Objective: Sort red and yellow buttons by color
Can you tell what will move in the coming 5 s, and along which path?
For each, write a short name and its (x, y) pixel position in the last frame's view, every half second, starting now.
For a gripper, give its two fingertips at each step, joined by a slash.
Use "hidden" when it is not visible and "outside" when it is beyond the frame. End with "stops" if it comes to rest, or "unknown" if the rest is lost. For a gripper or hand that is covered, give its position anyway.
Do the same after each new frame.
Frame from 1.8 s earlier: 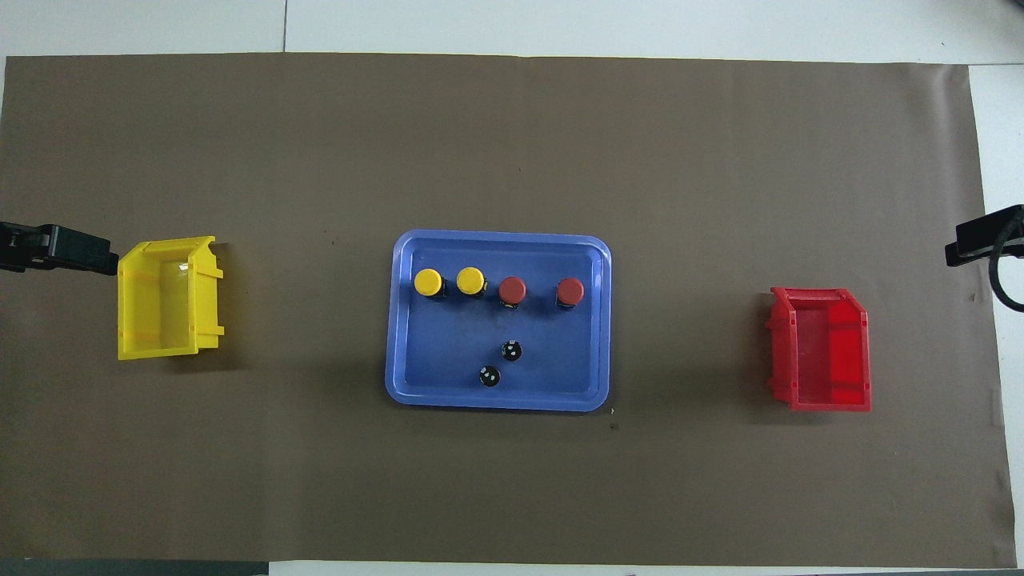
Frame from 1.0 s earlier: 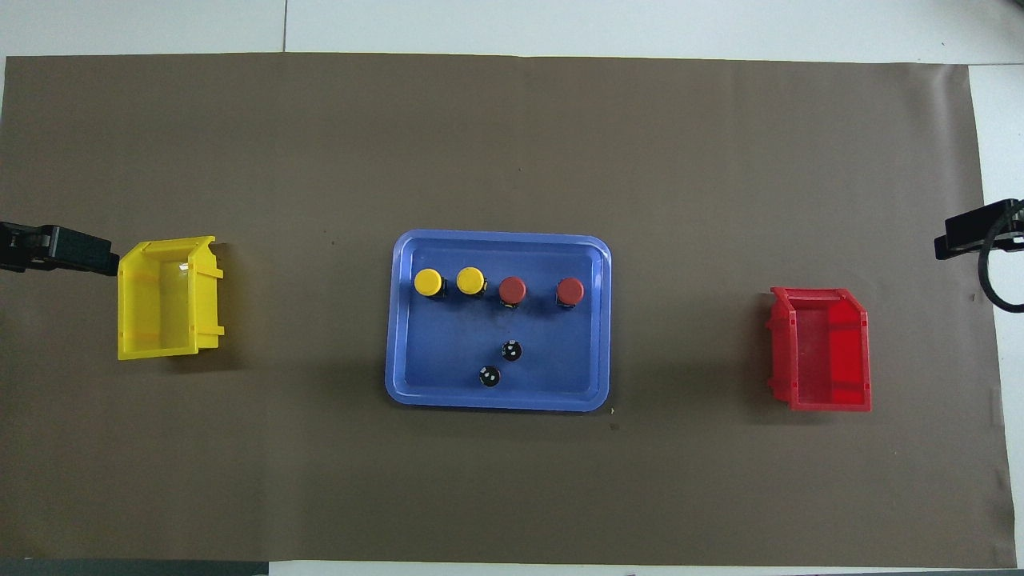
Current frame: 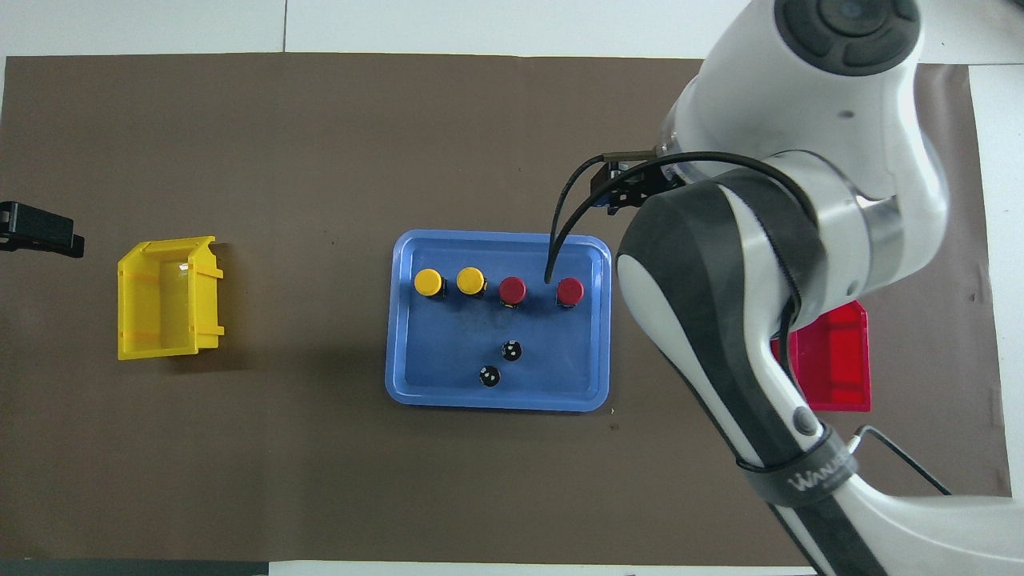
red button: (570, 293) (570, 293) (570, 293) hidden hidden hidden hidden (790, 283) hidden hidden hidden
robot's left gripper: (71, 246)/outside (55, 254)/outside (62, 250)/outside (66, 252)/outside (67, 251)/outside (69, 248)/outside (85, 246)/(2, 250) (226, 246)/(149, 253) (424, 281)/(360, 285) (450, 281)/(399, 284) (447, 280)/(406, 283)
robot's right gripper: (692, 205)/(614, 205) (619, 259)/(556, 261) (615, 274)/(559, 276) (601, 278)/(548, 282) (594, 289)/(546, 293) (587, 286)/(553, 289) (593, 278)/(567, 281) (772, 260)/(741, 266) (852, 330)/(824, 335) (859, 345)/(831, 350) (838, 362)/(812, 366)

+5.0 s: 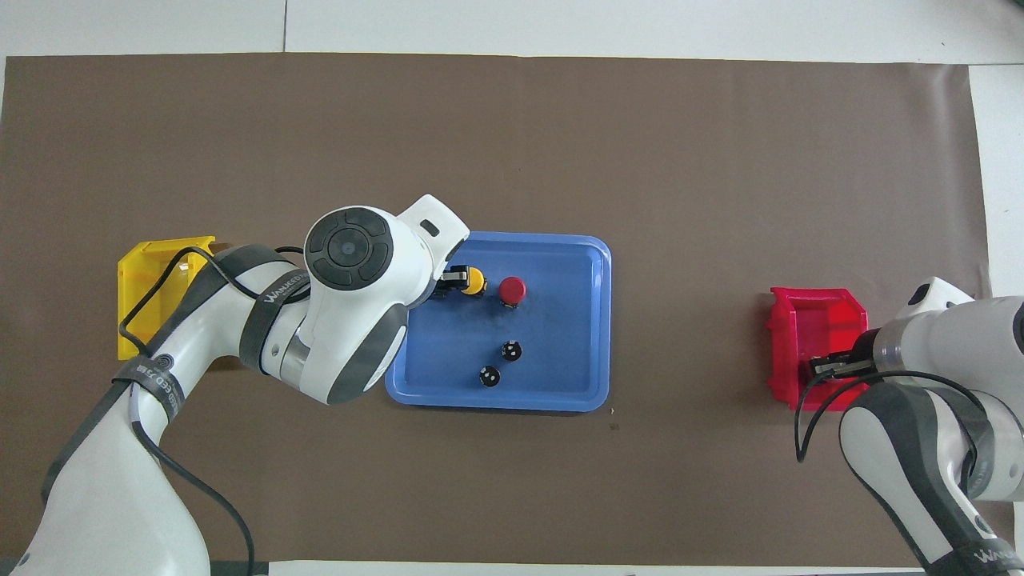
yellow button: hidden hidden hidden hidden (127, 270) (142, 292) (160, 320) (164, 329) stops
robot's left gripper: (446, 281)/(405, 283) (446, 281)/(411, 283) (427, 277)/(399, 279) (210, 257)/(177, 258) (131, 262)/(100, 265) (145, 284)/(115, 288) (167, 313)/(140, 317) (172, 322)/(145, 325) (178, 320)/(143, 325) (175, 300)/(111, 308) (160, 292)/(85, 292)
robot's right gripper: (838, 361)/(812, 365) (833, 367)/(808, 371) (851, 365)/(812, 373) (886, 333)/(843, 343) (732, 254)/(683, 257) (563, 234)/(519, 232) (540, 260)/(498, 259) (533, 277)/(494, 278) (537, 282)/(498, 283) (529, 291)/(491, 293) (525, 289)/(500, 290)

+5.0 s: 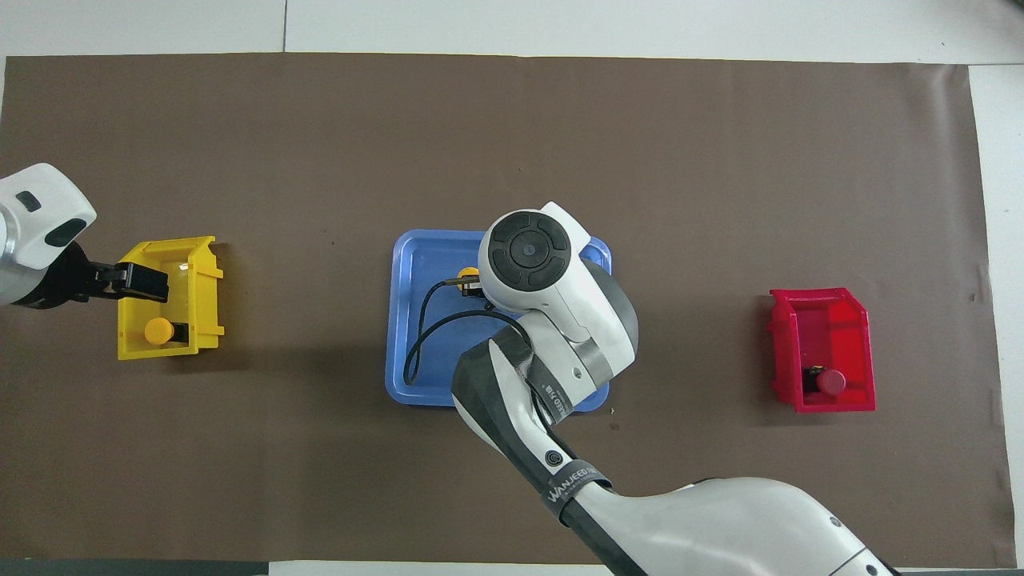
red button: hidden hidden (813, 301) (848, 323) (838, 327) (829, 331) stops
yellow button: (470, 282) (470, 282) (470, 282) (470, 282) (470, 282) (470, 282) (470, 282) (470, 282) (472, 283) (423, 275) (236, 251)
robot's left gripper: (159, 293)/(84, 293) (145, 307)/(62, 301) (112, 298)/(21, 291) (228, 276)/(144, 273) (434, 261)/(366, 267) (498, 259)/(438, 266) (495, 261)/(450, 267) (489, 268)/(450, 275) (481, 272)/(456, 277) (452, 262)/(425, 269) (241, 236)/(210, 239)
robot's right gripper: (526, 289)/(500, 289) (619, 261)/(590, 263) (828, 297)/(799, 304) (870, 321)/(843, 329) (856, 327)/(831, 334) (844, 328)/(820, 335) (838, 330)/(814, 336) (835, 333)/(812, 340) (842, 332)/(806, 342) (854, 320)/(817, 332) (902, 293)/(849, 306)

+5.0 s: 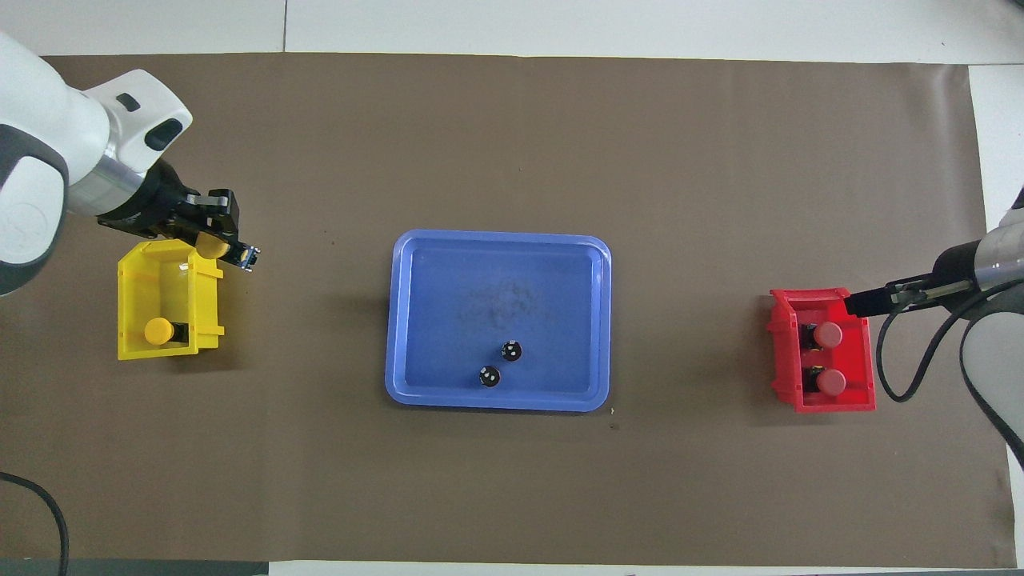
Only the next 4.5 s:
yellow button: (224, 250) (130, 247) (143, 269) (158, 282) (163, 282) stops
robot's left gripper: (230, 235)/(199, 237) (133, 231)/(100, 235) (144, 253)/(116, 264) (160, 266)/(133, 277) (167, 268)/(141, 278) (169, 265)/(139, 276) (162, 260)/(126, 274) (162, 226)/(93, 247) (99, 228)/(12, 228) (58, 250)/outside
robot's right gripper: (908, 291)/(853, 303) outside/(951, 275) outside/(960, 254) outside/(961, 252) outside/(962, 254) outside/(948, 258) stops

